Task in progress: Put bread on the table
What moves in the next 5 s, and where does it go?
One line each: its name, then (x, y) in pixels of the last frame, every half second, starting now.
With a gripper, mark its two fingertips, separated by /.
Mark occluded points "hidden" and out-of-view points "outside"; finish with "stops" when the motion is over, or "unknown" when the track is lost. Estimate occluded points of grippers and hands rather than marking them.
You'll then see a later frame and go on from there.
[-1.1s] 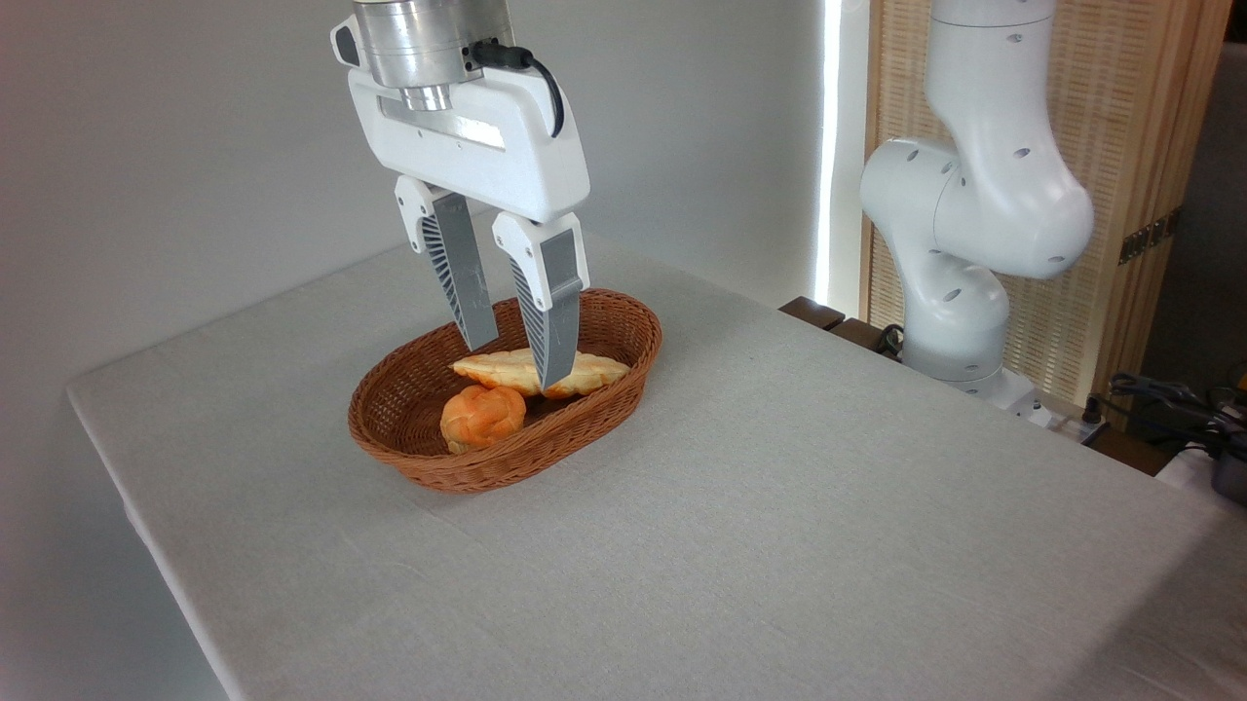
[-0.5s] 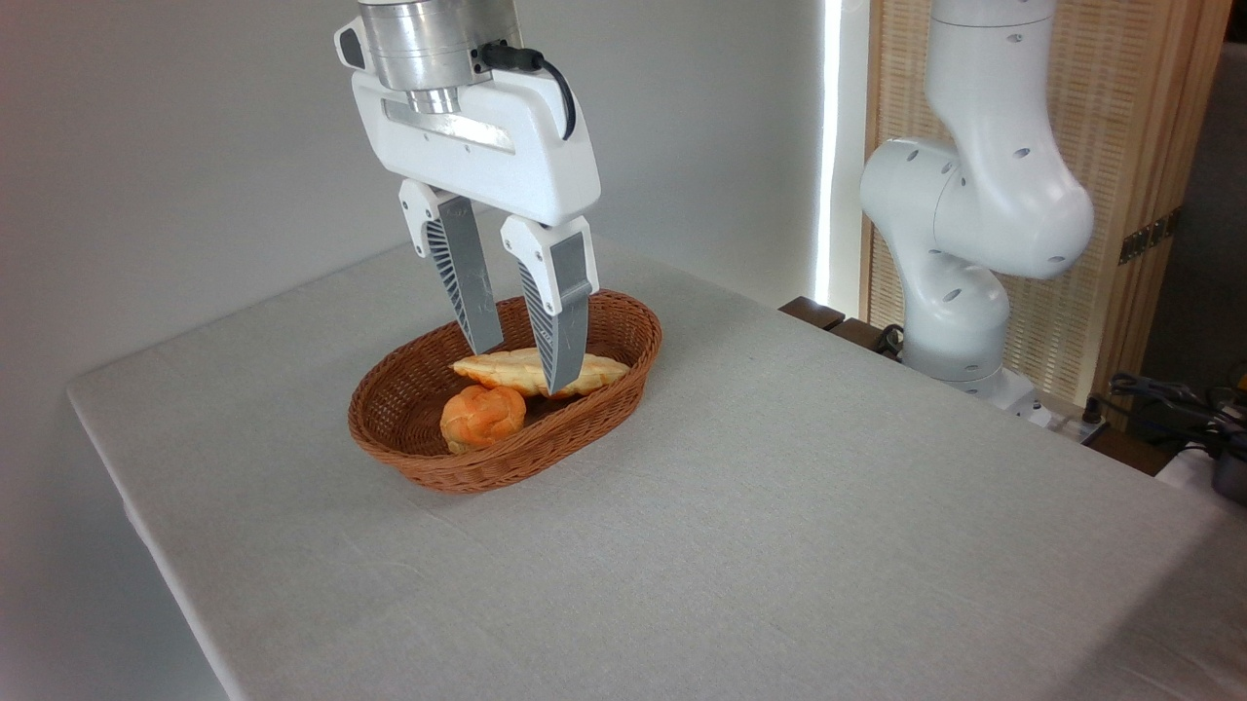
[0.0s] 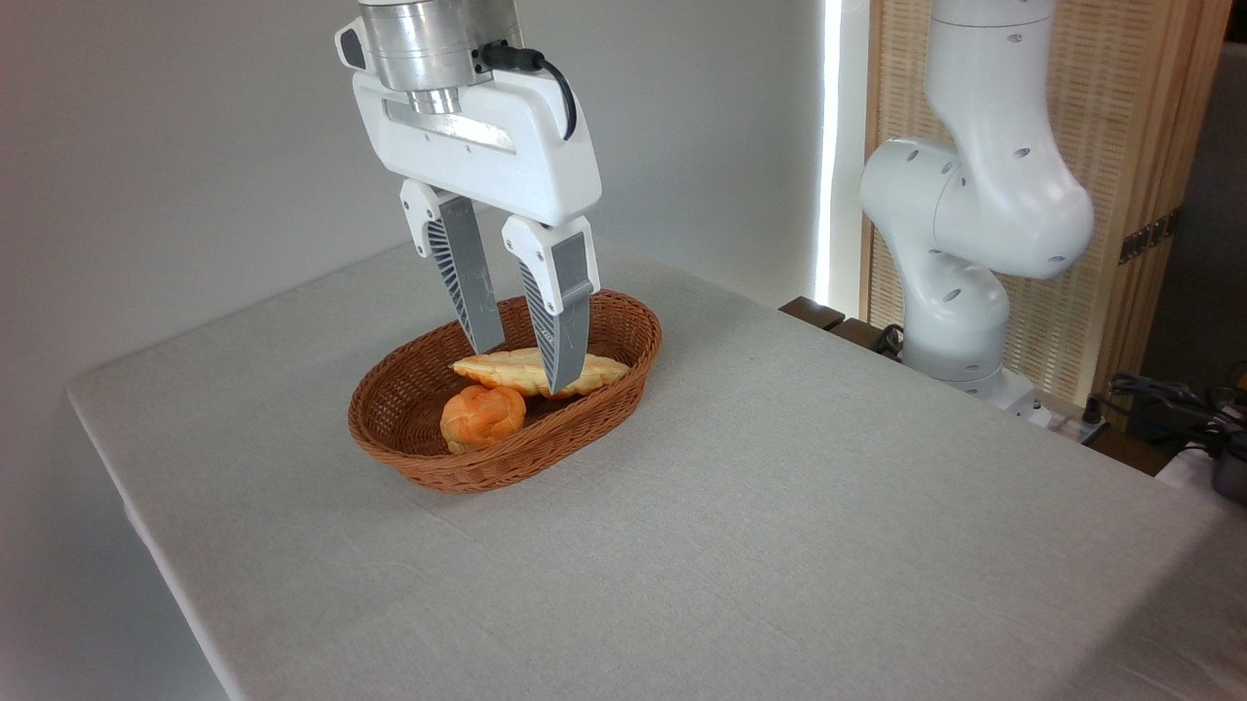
long braided bread loaf: (540, 372) (540, 372) (540, 372) (540, 373) (542, 375) (542, 376) (534, 369) (510, 357) (484, 353) (520, 404) (572, 469)
robot gripper: (487, 349)/(563, 386) (497, 335)/(571, 376) (502, 319)/(556, 358) (512, 322)/(547, 363) (530, 350)/(547, 397) (539, 369)/(550, 410) (531, 369)/(544, 401) (504, 354)/(524, 380) (475, 343)/(506, 373) (499, 344)/(549, 378) (535, 347)/(606, 385)

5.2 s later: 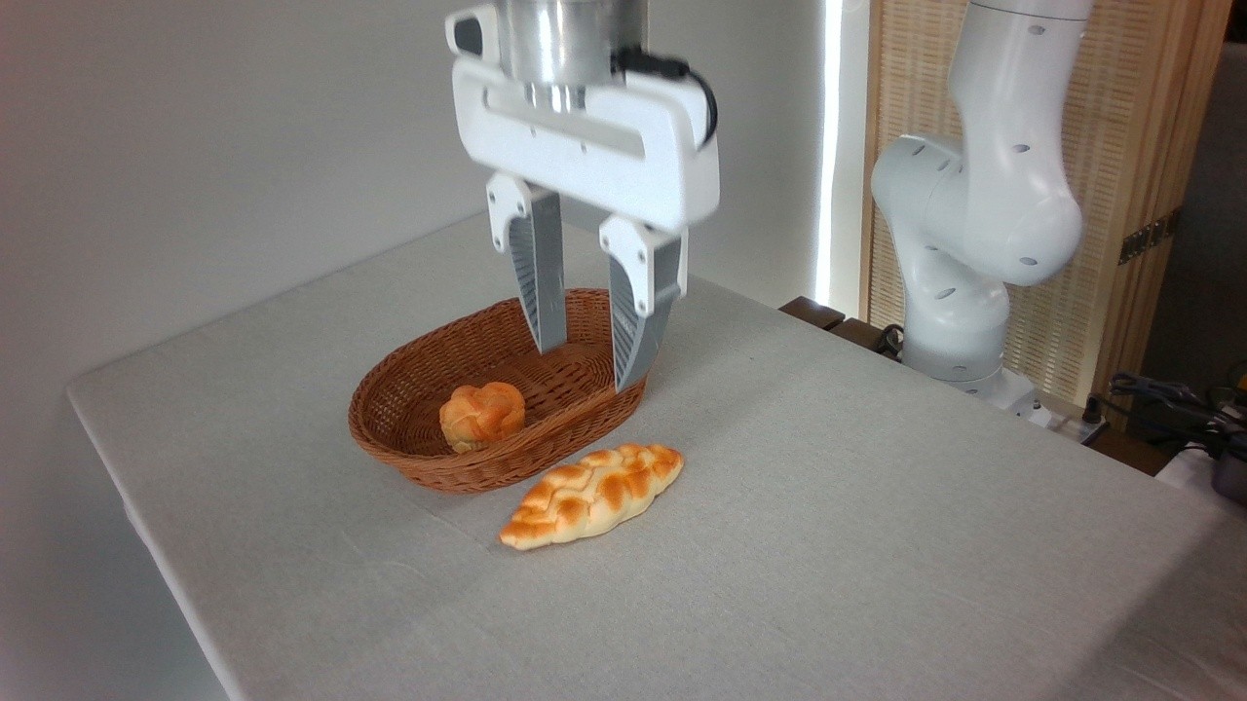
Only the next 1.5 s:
robot gripper: (549, 349)/(629, 388) (523, 342)/(599, 382) (497, 336)/(568, 376) (475, 331)/(544, 372)

